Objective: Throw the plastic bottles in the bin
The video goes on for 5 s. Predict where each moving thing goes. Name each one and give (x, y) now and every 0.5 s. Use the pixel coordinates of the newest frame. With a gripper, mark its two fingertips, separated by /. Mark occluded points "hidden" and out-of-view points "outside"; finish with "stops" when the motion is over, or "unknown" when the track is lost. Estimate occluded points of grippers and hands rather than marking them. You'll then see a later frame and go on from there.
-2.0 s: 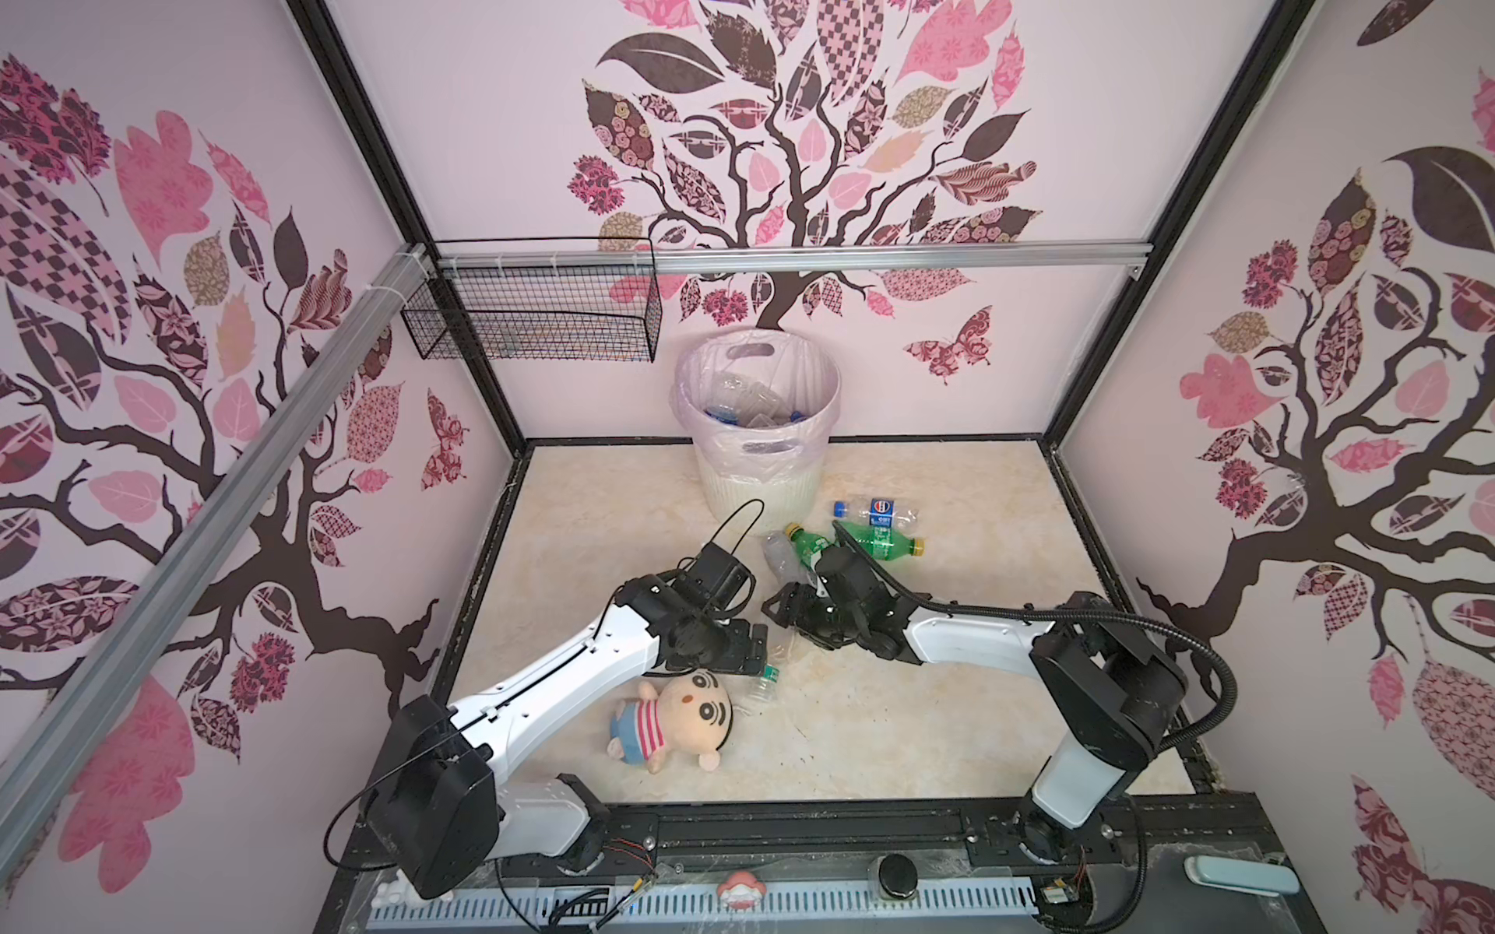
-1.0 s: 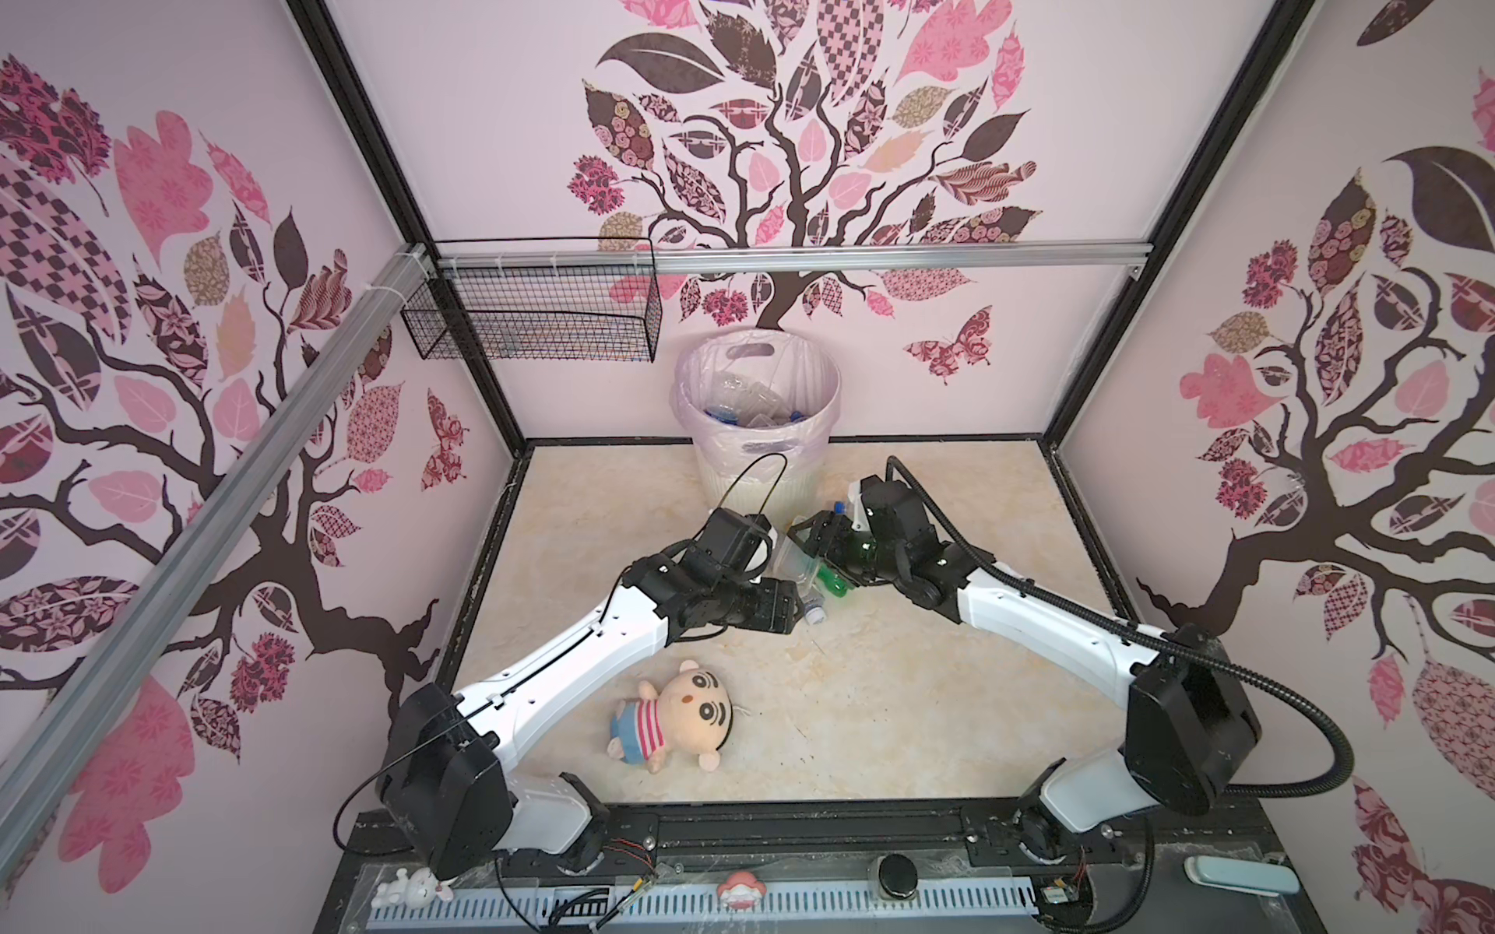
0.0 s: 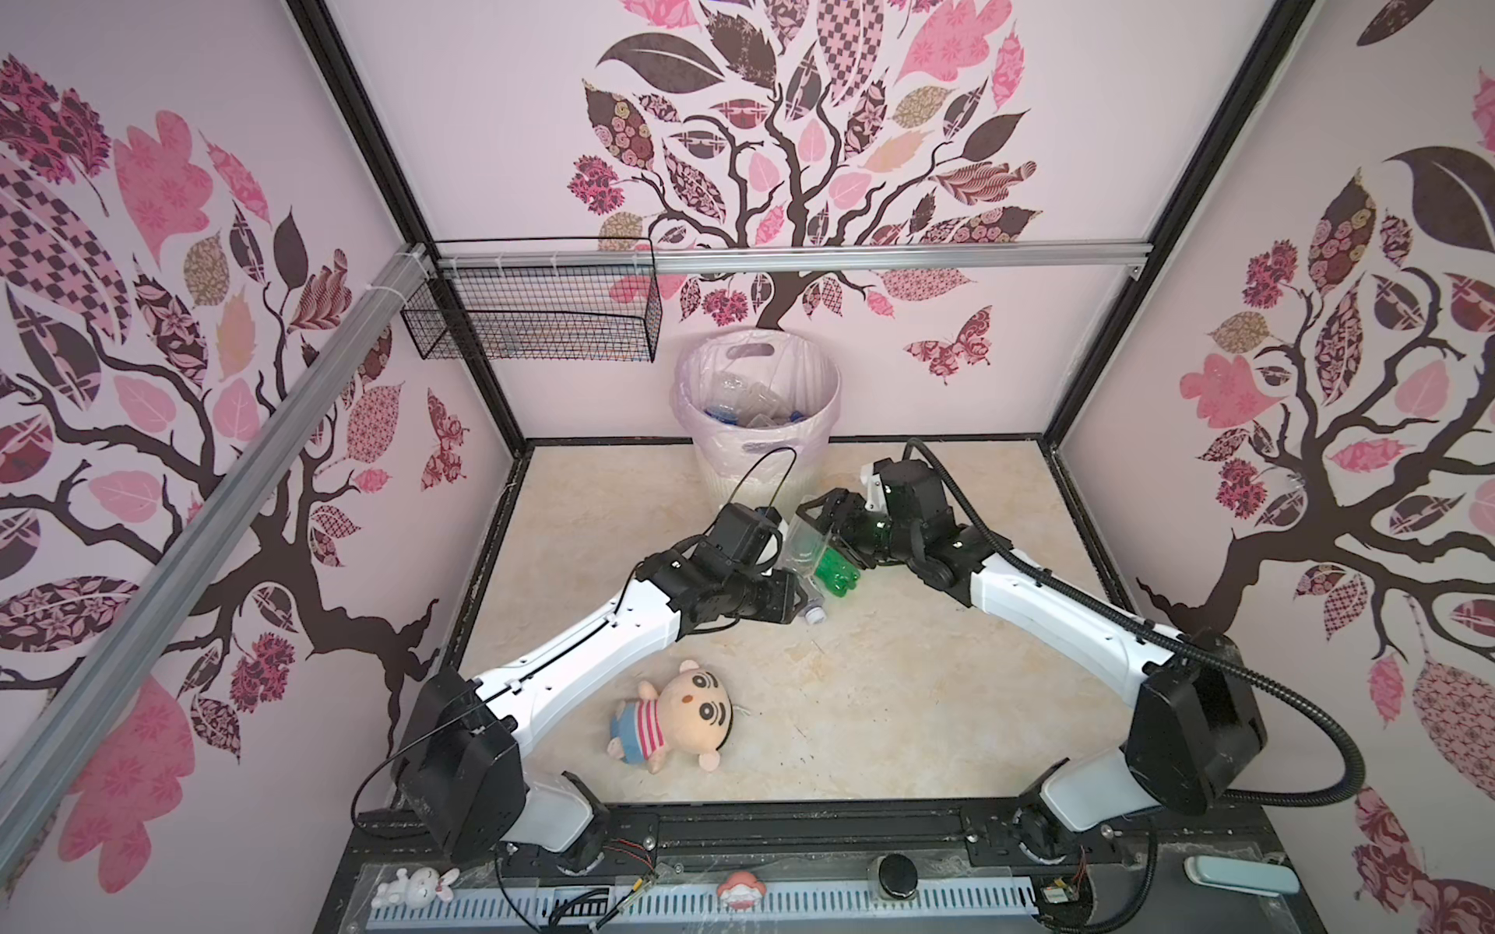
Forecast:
clear bottle with green cap: (799, 553) (800, 543) (790, 531) (791, 505) (787, 438) (773, 351) (736, 264) (773, 294) hidden hidden hidden
robot's left gripper: (781, 599)/(804, 601) (784, 592)/(807, 594) (768, 582)/(791, 584) (771, 566)/(795, 567) (767, 497)/(793, 497) (741, 409)/(766, 404) (739, 337)/(763, 328) (766, 353)/(799, 340) (764, 358)/(819, 334) (756, 375)/(811, 352) (745, 407)/(800, 383)
robot's right gripper: (798, 511)/(821, 536) (801, 505)/(825, 529) (799, 492)/(828, 522) (806, 467)/(846, 497) (822, 401)/(873, 417) (835, 379)/(892, 388) (828, 366)/(886, 375) (824, 368)/(882, 377) (819, 375)/(875, 385) (811, 389)/(865, 398) (805, 420)/(858, 426)

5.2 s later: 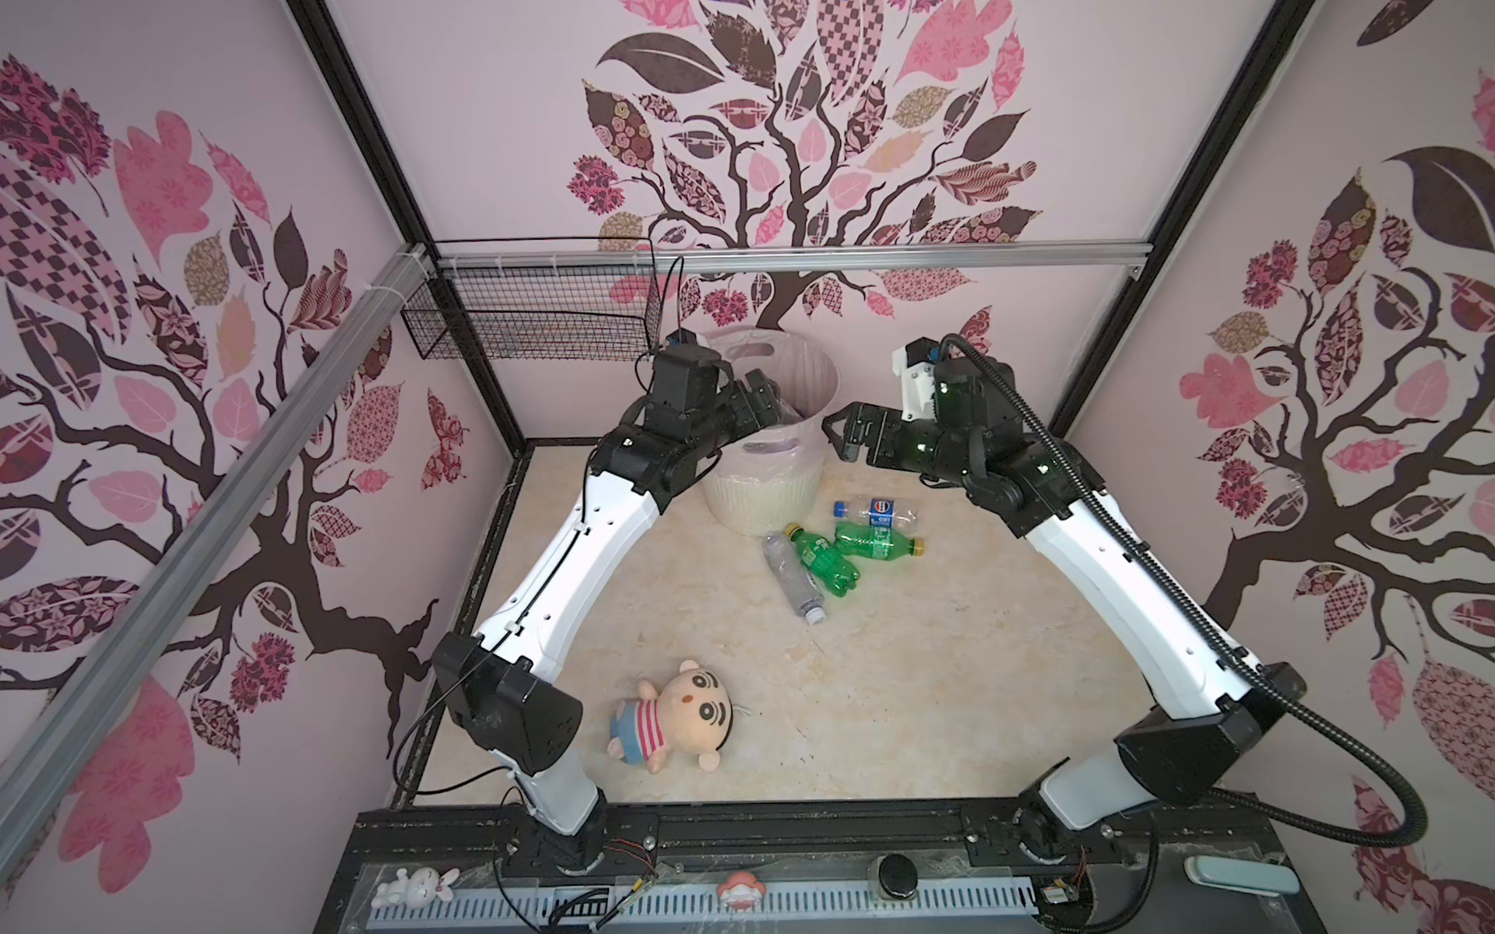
clear bottle with white cap: (794, 577) (794, 577) (794, 577) (794, 577) (794, 577) (792, 578) (791, 580) (790, 581) (781, 569) (773, 556) (769, 541)
robot's left gripper: (724, 414)/(777, 388) (713, 457)/(764, 428) (736, 526)/(786, 495) (749, 583)/(793, 547) (776, 607)/(819, 576) (783, 599)/(823, 576) (779, 606)/(817, 589) (785, 606)/(812, 596) (787, 609)/(812, 600) (779, 579)/(803, 567) (759, 550)/(778, 531)
robot's right gripper: (822, 424)/(875, 434) (845, 459)/(900, 467) (851, 497)/(906, 504) (860, 537)/(915, 544) (866, 550)/(921, 558) (872, 560)/(927, 568) (872, 562)/(927, 570) (873, 563)/(927, 569) (872, 561)/(926, 569) (864, 554)/(915, 565) (864, 552)/(913, 561)

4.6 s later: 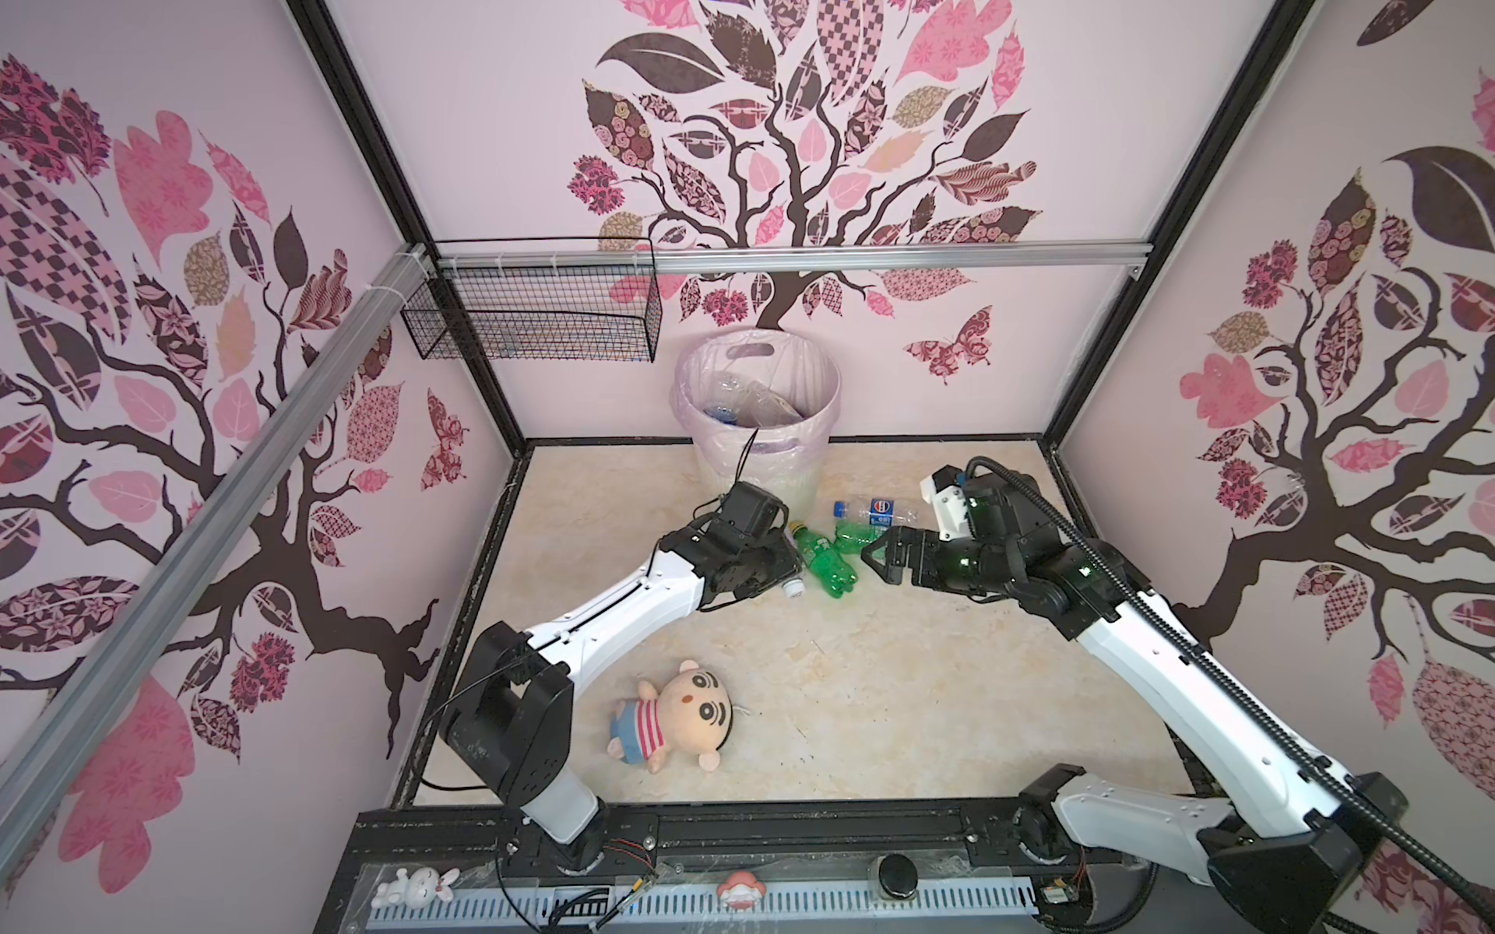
clear bottle with white cap: (771, 553) (768, 538) (766, 523) (766, 512) (772, 516) (769, 516) (771, 506) (773, 489) (779, 416) (788, 308) (816, 219)
robot's left gripper: (776, 573)/(799, 560) (756, 547)/(773, 526) (774, 527)/(786, 501) (786, 535)/(797, 508) (792, 541)/(803, 513) (788, 539)/(799, 511) (771, 537)/(788, 484) (739, 527)/(753, 466) (727, 455)/(738, 388) (731, 385)/(742, 315) (724, 375)/(734, 305)
robot's right gripper: (864, 554)/(915, 564) (858, 545)/(907, 555) (827, 527)/(862, 538) (807, 540)/(835, 548) (799, 541)/(819, 548) (796, 538)/(809, 543) (799, 540)/(812, 545) (796, 520)/(811, 524) (802, 458)/(818, 457) (803, 362)/(821, 360) (831, 279)/(853, 277)

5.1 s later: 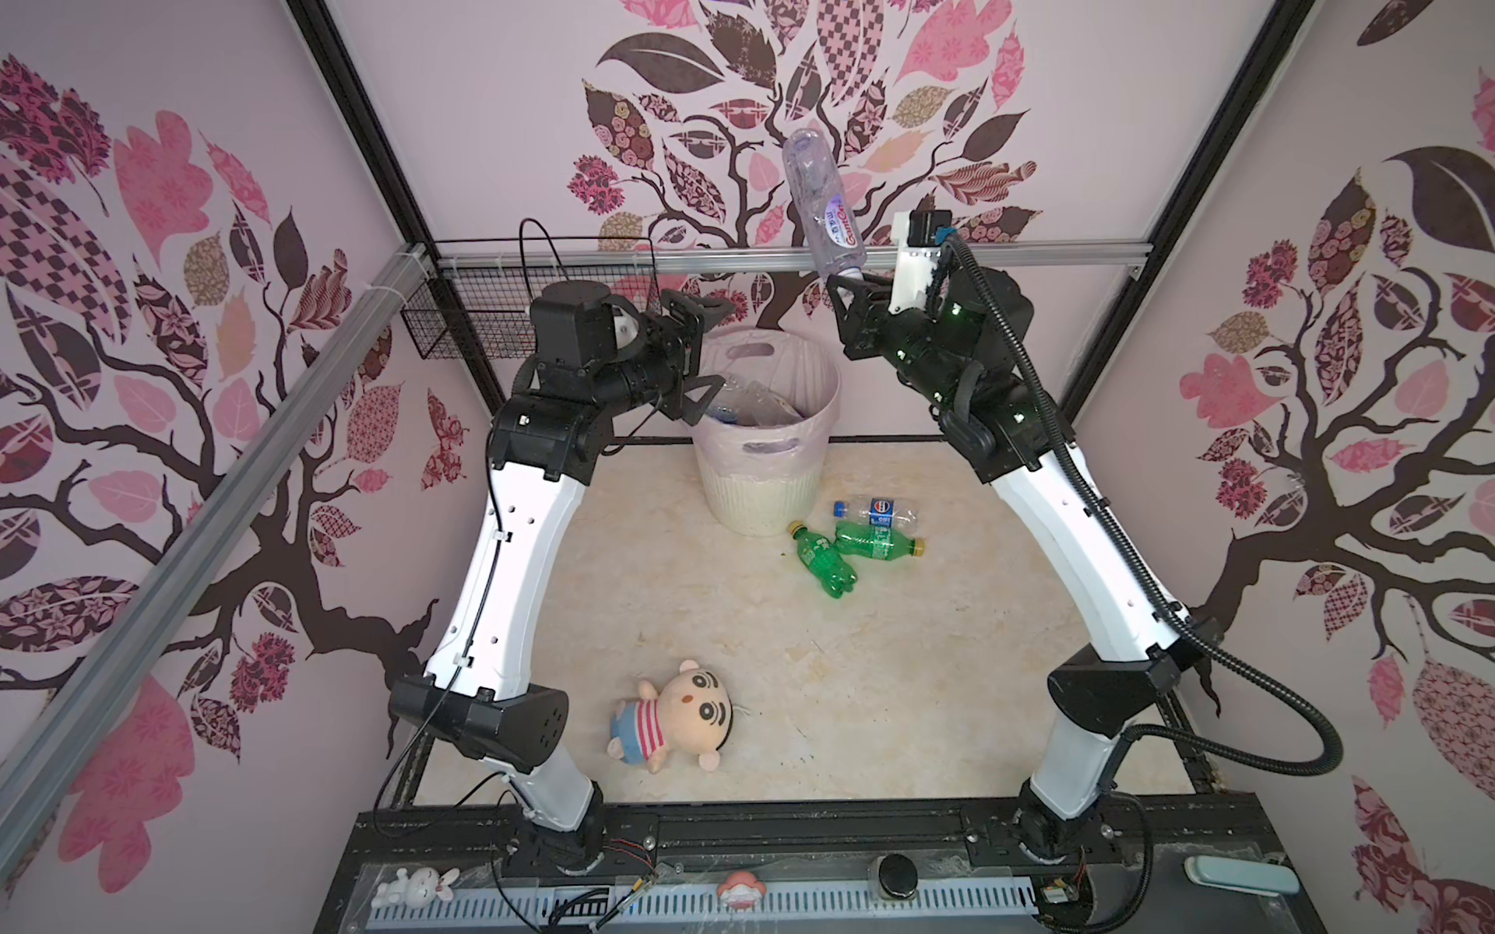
clear bottle with white cap: (822, 203) (797, 323) (782, 395) stops
robot's left gripper: (720, 376)/(729, 306) (711, 399)/(721, 331) (708, 418)/(717, 350) (711, 464)/(717, 398) (738, 546)/(754, 485) (741, 584)/(759, 526) (744, 587)/(761, 529) (743, 599)/(762, 541) (743, 600)/(762, 543) (745, 593)/(762, 536) (748, 558)/(770, 505)
robot's right gripper: (831, 280)/(853, 279) (792, 361)/(830, 360) (790, 367)/(839, 367) (818, 407)/(877, 409) (846, 551)/(901, 547) (832, 576)/(884, 572) (816, 580)/(865, 572) (811, 578)/(849, 572) (805, 586)/(834, 581) (805, 611)/(834, 605) (805, 572)/(834, 567)

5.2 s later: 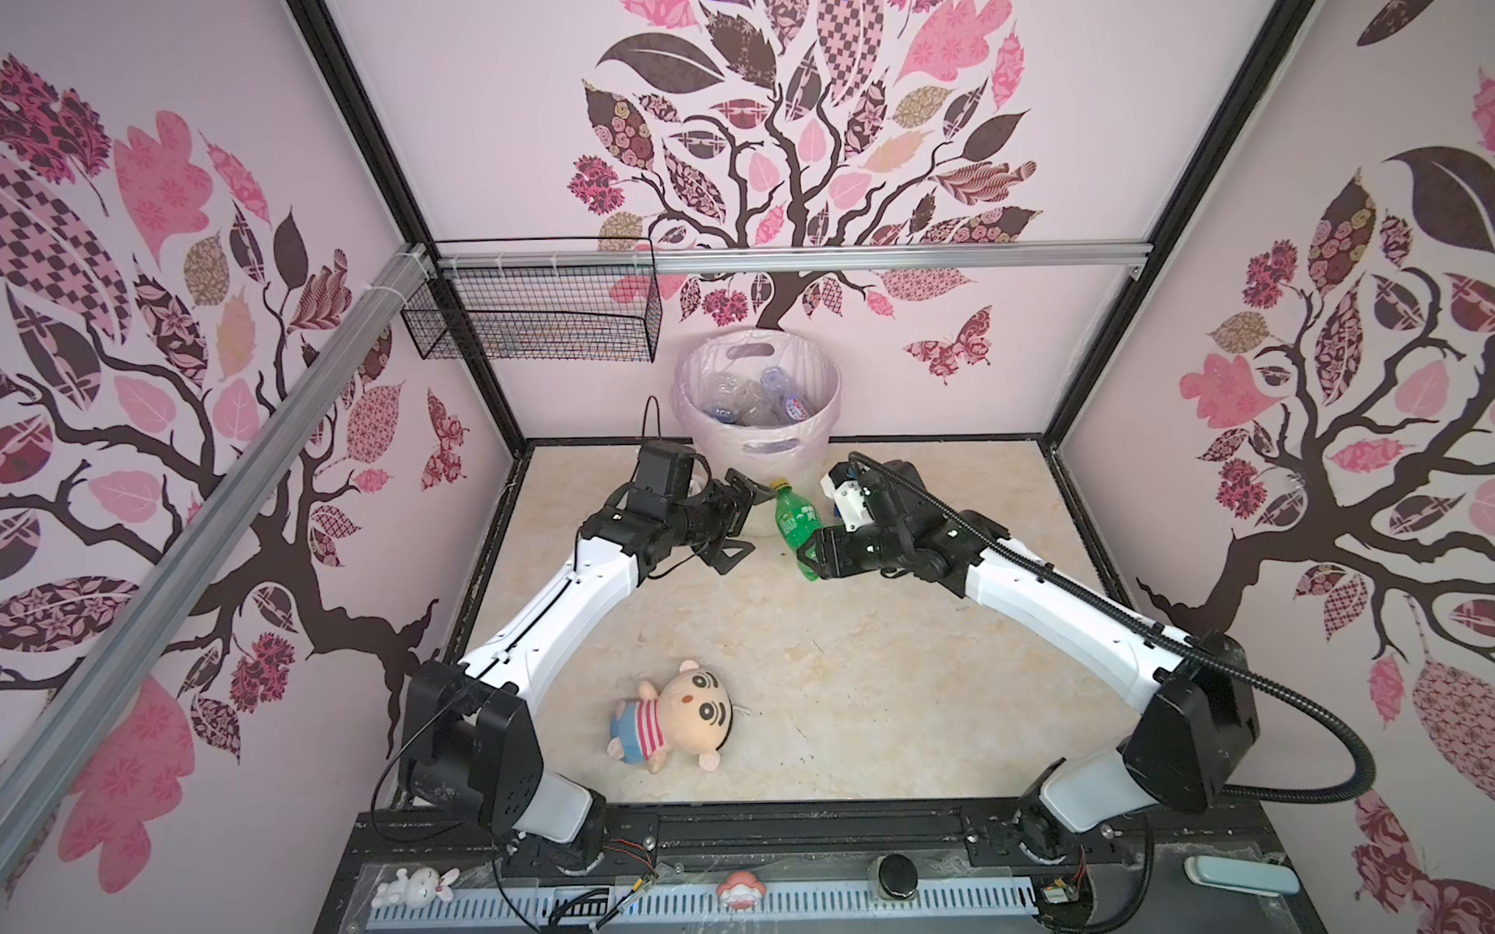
green bottle with yellow cap: (801, 530) (790, 516) (782, 528) (780, 530) (757, 476) (769, 376) (763, 397) (758, 418) stops
robot's left gripper: (754, 545)/(776, 495) (759, 531)/(781, 490) (769, 532)/(789, 498) (768, 530)/(785, 502) (740, 471)/(755, 442) (742, 365)/(754, 334) (734, 295)/(743, 260) (732, 352)/(747, 296) (731, 378)/(753, 323) (750, 478)/(782, 431) (759, 557)/(797, 513)
robot's right gripper: (800, 554)/(829, 548) (788, 544)/(817, 538) (782, 552)/(810, 546) (777, 550)/(813, 543) (781, 508)/(832, 499) (816, 421)/(872, 422) (823, 433)/(879, 436) (820, 437)/(874, 439) (822, 450)/(877, 454) (870, 483)/(924, 497) (877, 510)/(929, 520)

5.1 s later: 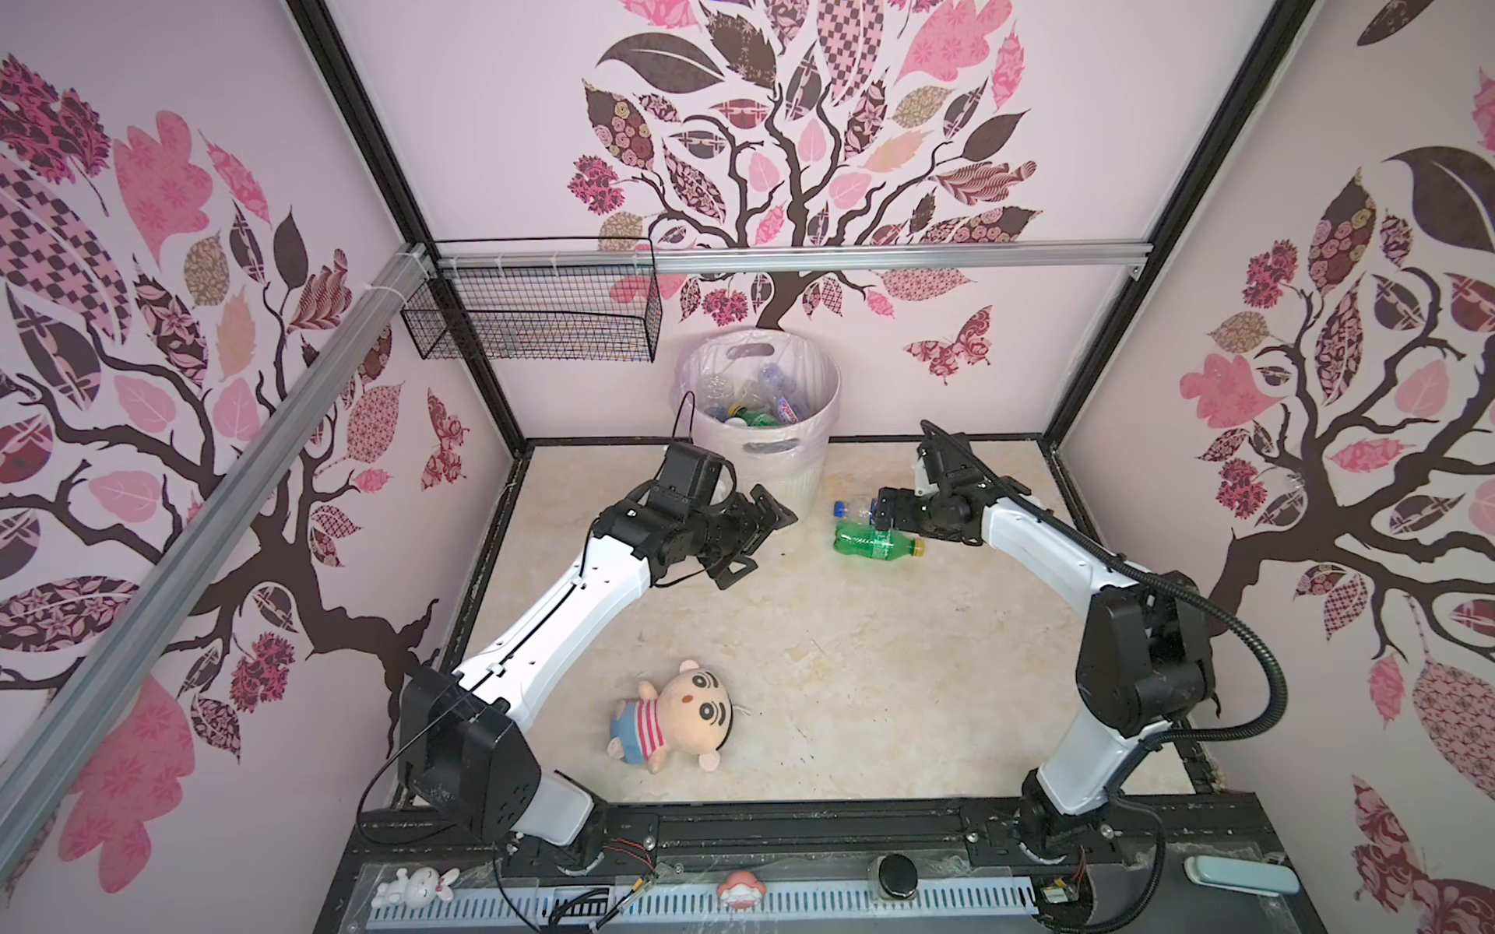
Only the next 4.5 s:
green bottle with yellow cap: (876, 542) (876, 542) (876, 542) (869, 542) (862, 541) (860, 540) (860, 542) (860, 542) (857, 549) (851, 562)
robot's left gripper: (757, 563)/(796, 519) (753, 575)/(793, 531) (756, 580)/(796, 536) (759, 578)/(797, 534) (759, 579)/(798, 534) (757, 586)/(796, 542) (755, 592)/(794, 548) stops
robot's right gripper: (875, 514)/(926, 523) (868, 526)/(917, 532) (860, 524)/(907, 531) (857, 534)/(903, 542) (836, 554)/(882, 561) (862, 504)/(909, 515) (870, 469)/(915, 481) (854, 471)/(896, 481) (848, 496)/(888, 508) (847, 507)/(887, 519)

